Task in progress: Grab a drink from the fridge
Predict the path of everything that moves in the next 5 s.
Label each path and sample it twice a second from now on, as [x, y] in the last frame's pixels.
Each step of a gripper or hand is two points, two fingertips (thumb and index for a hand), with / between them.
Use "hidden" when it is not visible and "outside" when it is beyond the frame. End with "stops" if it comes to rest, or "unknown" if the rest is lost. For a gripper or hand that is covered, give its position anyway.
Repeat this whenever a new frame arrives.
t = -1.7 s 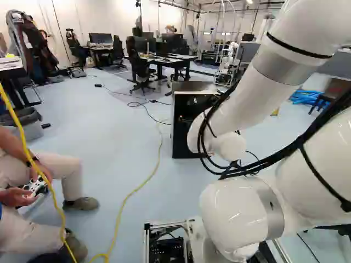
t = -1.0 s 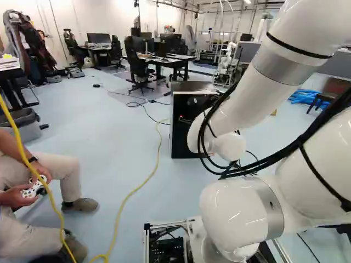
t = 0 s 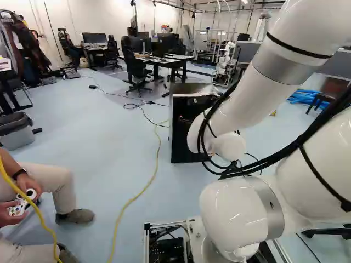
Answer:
black mini fridge door: [195, 129] [198, 131] [202, 133] [207, 134] [211, 137] [212, 139] stops
human hand on the left: [18, 203]/[27, 214] [19, 212]/[27, 224] [21, 223]/[29, 234] [23, 236]/[33, 245] [21, 248]/[33, 255] outside outside outside outside outside outside
human hand on the right: [24, 194]/[38, 199] [24, 203]/[38, 208] [25, 214]/[40, 217] [27, 227]/[42, 227] [23, 246]/[39, 245] [16, 262]/[35, 261] [16, 262]/[37, 261] stops
robot's right gripper: [181, 118]/[205, 117] [181, 118]/[205, 117] [181, 118]/[205, 117] [181, 118]/[205, 117] [181, 118]/[205, 117] [181, 118]/[205, 117] [181, 118]/[205, 117] [181, 116]/[204, 117] [182, 114]/[204, 115] [184, 112]/[206, 114] [186, 112]/[208, 115]

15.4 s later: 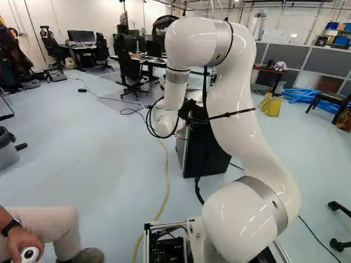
black mini fridge door: [213, 140] [213, 142] [214, 144] [215, 146] [217, 149] stops
robot's right gripper: [192, 110]/[208, 120] [193, 110]/[209, 120] [194, 114]/[212, 123] [195, 118]/[214, 127] [195, 118]/[214, 127] [195, 118]/[214, 127] [196, 118]/[215, 128] [200, 119]/[218, 130] [203, 121]/[222, 132] [207, 122]/[225, 135] [211, 124]/[228, 138]

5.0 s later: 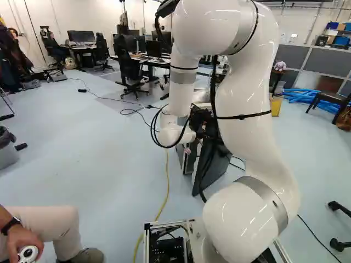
black mini fridge door: [218, 151] [220, 153] [224, 156] [228, 159] [232, 160] [237, 162] [242, 163] [248, 163] [258, 160] [264, 157] [267, 155]
robot's right gripper: [211, 124]/[228, 138] [215, 127]/[232, 142] [222, 130]/[238, 147] [229, 134]/[243, 154] [239, 139]/[249, 160] [247, 141]/[254, 163] [254, 140]/[257, 162] [263, 138]/[262, 159] [272, 136]/[267, 156] [281, 134]/[272, 153] [281, 132]/[275, 152]

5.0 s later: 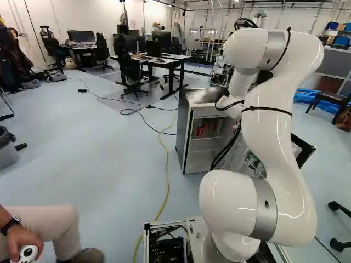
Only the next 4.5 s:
robot's right gripper: [281, 132]/[275, 152] [275, 125]/[279, 146] [264, 119]/[277, 138] [255, 115]/[273, 131] [247, 112]/[269, 126] [235, 111]/[259, 122] [221, 110]/[245, 117] [206, 115]/[229, 119] [196, 123]/[217, 125] [194, 131]/[215, 132]

